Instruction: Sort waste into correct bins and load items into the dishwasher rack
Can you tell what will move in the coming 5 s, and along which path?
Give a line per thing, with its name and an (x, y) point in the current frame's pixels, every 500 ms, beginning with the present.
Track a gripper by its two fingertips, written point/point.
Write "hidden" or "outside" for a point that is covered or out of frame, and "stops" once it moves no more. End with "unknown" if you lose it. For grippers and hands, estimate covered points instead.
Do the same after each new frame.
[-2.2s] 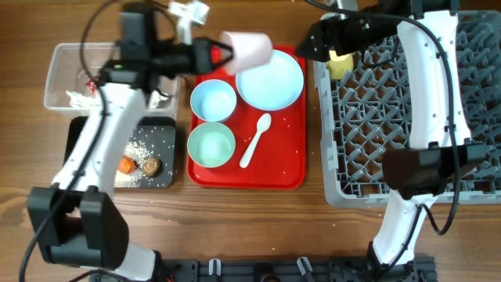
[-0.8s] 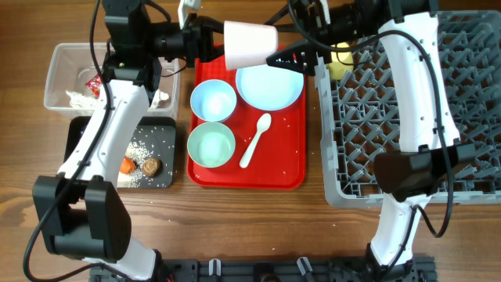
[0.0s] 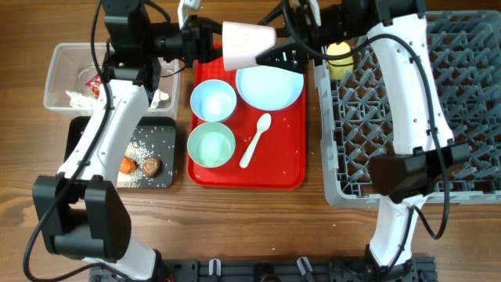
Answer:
pale pink cup: (248, 45) (247, 45) (246, 44) (251, 32) (342, 20) (452, 34) (464, 44) (454, 44) (445, 55) stops
robot's left gripper: (246, 41)/(246, 41) (245, 40)/(245, 42) (245, 45)/(245, 46) (223, 29)/(224, 38) (212, 24)/(214, 32) stops
robot's right gripper: (257, 60)/(252, 34) (258, 57)/(254, 35) (257, 54)/(253, 32) (256, 51)/(253, 29) outside (470, 23)/(499, 32) (463, 29)/(487, 40) (450, 40)/(472, 50) (446, 45)/(468, 55) (449, 26)/(479, 40) (301, 26)/(312, 24)

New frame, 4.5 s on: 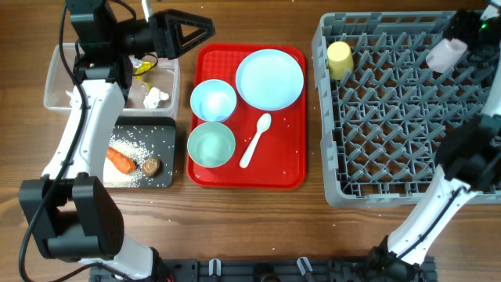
light blue plate: (269, 80) (269, 80) (269, 80) (269, 80) (269, 80) (269, 80) (269, 80) (261, 86) (256, 80) (255, 66) (302, 42)
robot's right gripper: (446, 31)/(476, 46) (312, 22)/(322, 20) (267, 73)/(280, 75) (281, 83)/(289, 86) (286, 99)/(296, 104) (285, 97)/(294, 102) (287, 103)/(295, 106) (289, 103)/(290, 103) (285, 91)/(286, 92) (285, 67)/(285, 67) (347, 14)/(348, 14)

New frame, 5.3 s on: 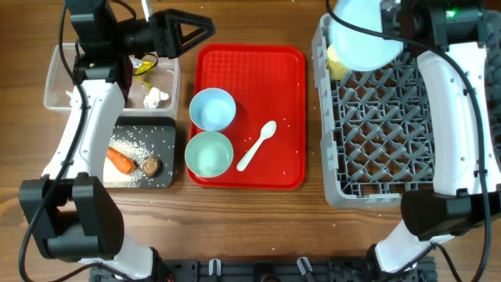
light blue plate: (366, 31) (422, 27) (435, 34) (434, 45) (432, 52) stops
robot's right gripper: (415, 11)/(415, 11) (490, 7)/(491, 7) (487, 5)/(487, 5) (481, 20)/(482, 20) (445, 33)/(462, 27) (371, 5)/(396, 4) (248, 108)/(259, 115) (245, 133)/(256, 144) (245, 135)/(258, 149) (256, 136)/(266, 147) (251, 137)/(264, 148)

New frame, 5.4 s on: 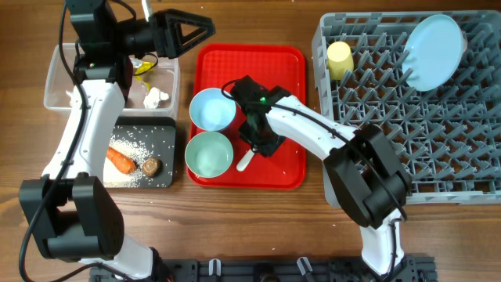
white plastic spoon: (258, 145) (258, 138) (261, 118) (268, 9) stops
robot's left gripper: (211, 22)/(214, 29) (211, 22)/(214, 29) (211, 22)/(214, 29) (211, 22)/(214, 29) (211, 22)/(214, 29) (209, 16)/(213, 27) outside outside outside (255, 2)/(255, 2) (259, 4)/(261, 4)
robot's right gripper: (252, 143)/(262, 150) (253, 145)/(255, 147) (259, 115)/(262, 116) (381, 79)/(382, 79) (342, 79)/(382, 80) stops

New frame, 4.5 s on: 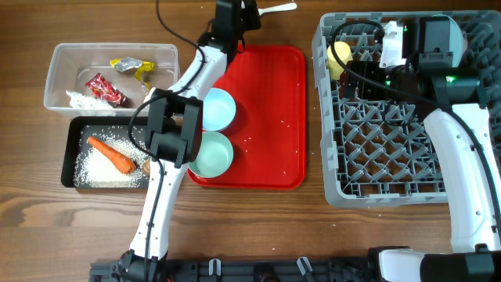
robot's left gripper: (255, 2)/(255, 2) (259, 4)/(261, 4) (256, 7)/(258, 7) (258, 15)/(260, 15) outside (254, 12)/(255, 12) outside (289, 4)/(290, 4) (283, 17)/(285, 17) (270, 17)/(270, 17) outside
robot's right gripper: (342, 78)/(382, 80) (341, 78)/(382, 80) (342, 78)/(382, 80) (341, 78)/(382, 80) (341, 78)/(382, 80) (342, 78)/(382, 80) (341, 78)/(382, 80) (341, 78)/(382, 80) (341, 78)/(382, 80) (341, 78)/(382, 80) (342, 26)/(349, 26)

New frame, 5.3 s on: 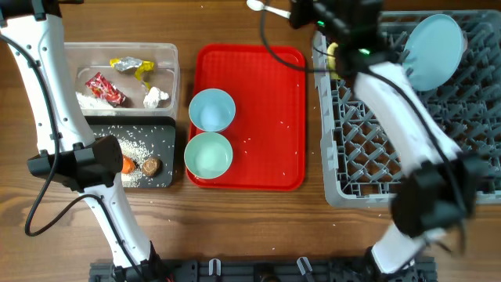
white plastic spoon: (272, 10) (272, 10) (272, 10) (272, 10) (272, 10) (271, 11) (271, 12) (269, 15) (266, 18) stops
robot's right gripper: outside outside (290, 1)/(290, 1) (292, 10)/(293, 10) outside (291, 7)/(292, 7) (289, 13)/(289, 13) (282, 25)/(282, 25) (268, 2)/outside (236, 16)/outside (257, 27)/(274, 14)

